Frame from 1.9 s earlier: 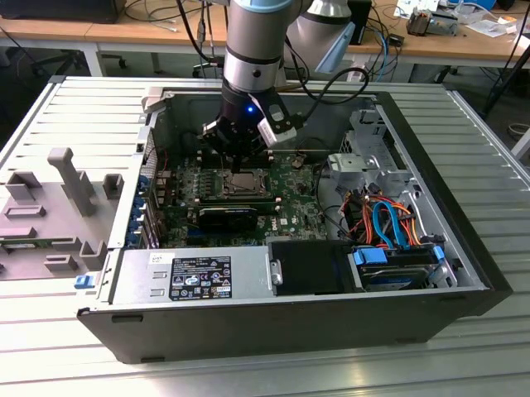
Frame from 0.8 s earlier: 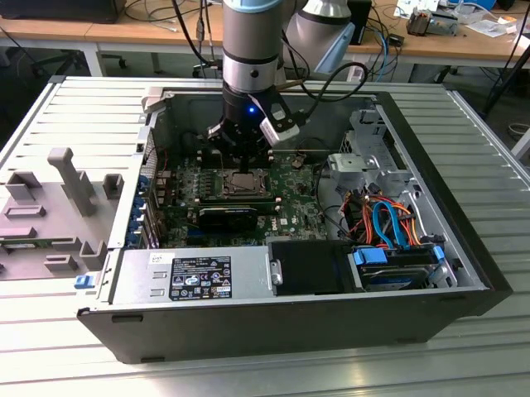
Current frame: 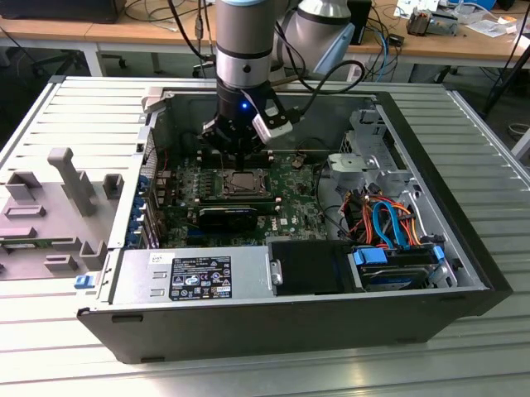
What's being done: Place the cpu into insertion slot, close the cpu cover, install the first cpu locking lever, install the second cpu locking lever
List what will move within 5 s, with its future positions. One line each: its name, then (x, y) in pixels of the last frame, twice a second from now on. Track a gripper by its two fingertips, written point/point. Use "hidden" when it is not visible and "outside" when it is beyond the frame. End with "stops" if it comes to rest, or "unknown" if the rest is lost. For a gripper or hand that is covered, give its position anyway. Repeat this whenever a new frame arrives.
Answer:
gripper: (239, 169)/(239, 169) (237, 169)/(237, 169) (236, 169)/(236, 169) (231, 169)/(231, 169) (228, 169)/(228, 169) (225, 169)/(225, 169) (223, 169)/(223, 169) (220, 169)/(220, 169) (218, 169)/(218, 169) stops

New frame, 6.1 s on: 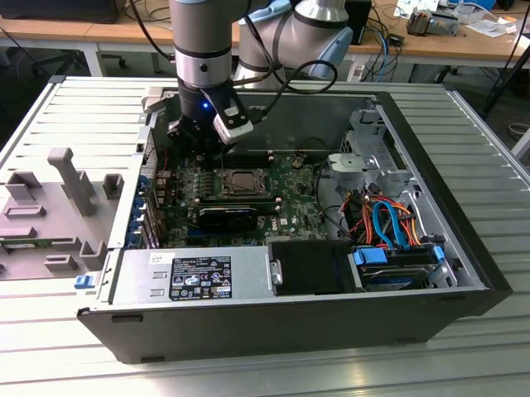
gripper: (210, 169)/(209, 169) (208, 169)/(208, 169) (207, 169)/(206, 169) (205, 169)/(205, 169) (203, 169)/(202, 169) (200, 169)/(200, 169) (198, 169)/(197, 169) (195, 169)/(195, 169) (200, 169)/(200, 169) stops

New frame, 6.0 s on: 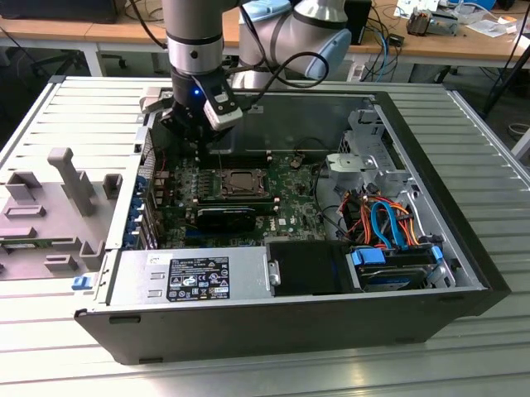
metal CPU locking lever: (220, 160) (220, 160) (220, 160) (220, 160) (221, 160) (223, 161) (227, 161) (230, 161) (233, 162) stops
gripper: (204, 157)/(203, 157) (204, 153)/(204, 153) (210, 152)/(210, 152) (216, 152)/(216, 152) (217, 152)/(216, 152) (218, 152)/(218, 152) (222, 152)/(221, 152) (223, 153)/(222, 153) (224, 155)/(223, 155) (225, 158)/(224, 158) (226, 160)/(225, 160)

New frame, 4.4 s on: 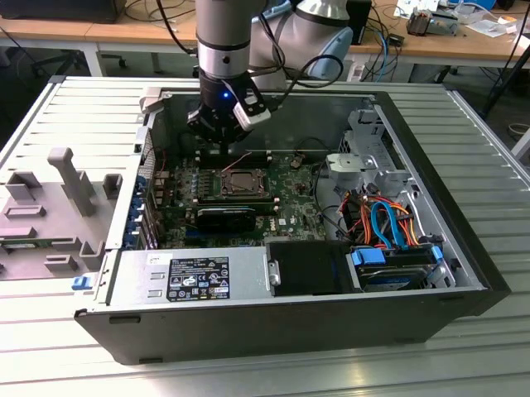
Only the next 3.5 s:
gripper: (224, 157)/(224, 157) (225, 160)/(225, 160) (227, 161)/(227, 161) (228, 163)/(227, 163) (228, 163)/(228, 164) (228, 164)/(228, 164) (230, 165)/(230, 165) (235, 166)/(235, 166)

